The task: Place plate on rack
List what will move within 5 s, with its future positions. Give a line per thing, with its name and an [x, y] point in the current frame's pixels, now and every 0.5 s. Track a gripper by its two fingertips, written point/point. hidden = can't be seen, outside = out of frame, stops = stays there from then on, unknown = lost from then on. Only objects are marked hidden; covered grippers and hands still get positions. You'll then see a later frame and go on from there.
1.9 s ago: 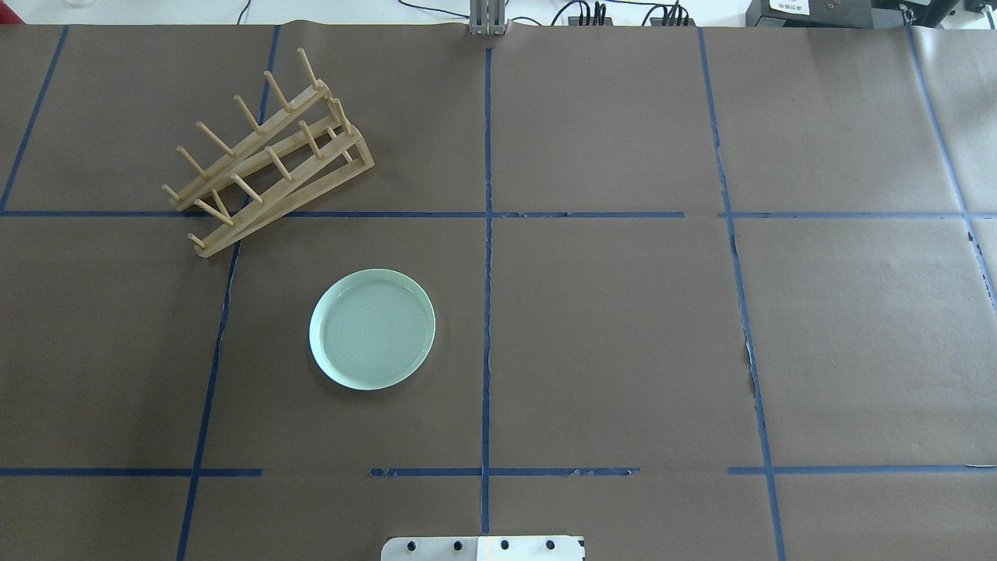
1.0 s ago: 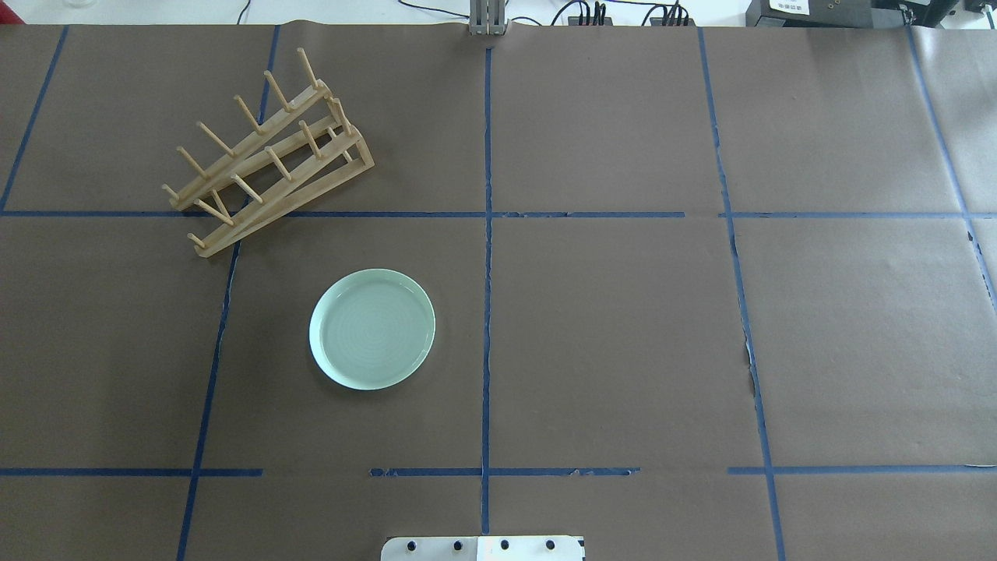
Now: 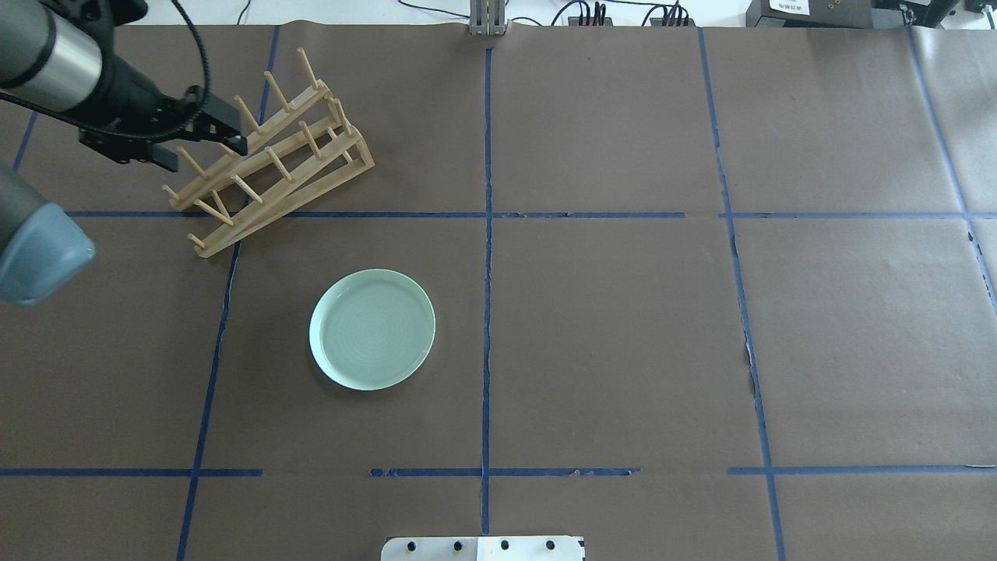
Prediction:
light green plate: [372, 329] [372, 329] [372, 329] [372, 329] [372, 329] [369, 328] [369, 319] [399, 261] [396, 153] [341, 55] [306, 3]
robot's left gripper: [176, 163]/[240, 150] [316, 223]/[380, 202] [387, 267]/[442, 245] [404, 298]/[453, 281] [422, 303]/[438, 298] [414, 305]/[430, 300] [420, 298]/[422, 298] [450, 231]/[452, 231] [438, 75]/[439, 74] outside outside

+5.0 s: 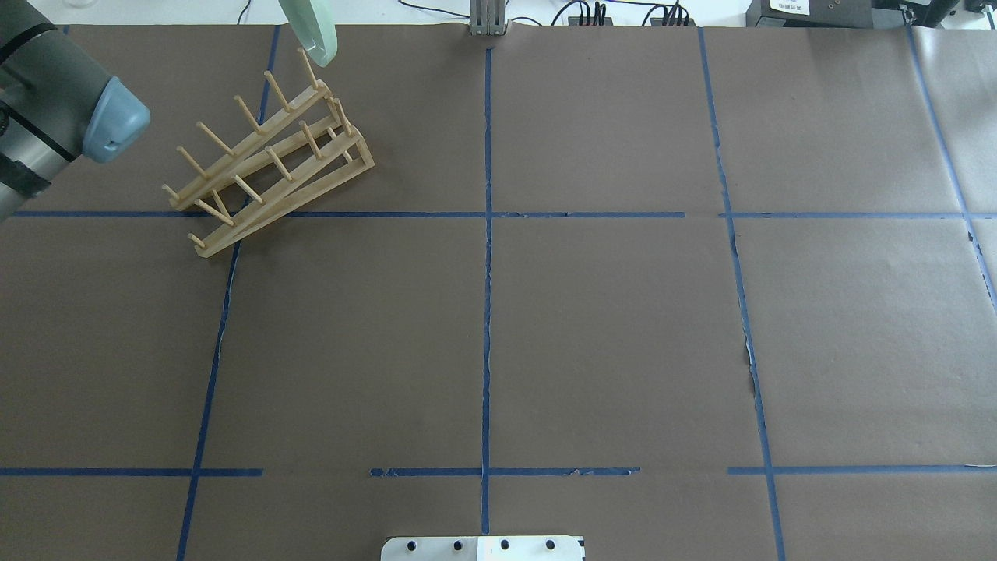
light green plate: [304, 0] [278, 17] [285, 41] [291, 77] [299, 92] [307, 87] stops
robot's left gripper: outside outside outside [275, 42]/[276, 41] [279, 61]/[282, 46] [262, 75]/[271, 23] [215, 121]/[247, 82] [104, 145]/[164, 129] outside/[12, 158] outside outside

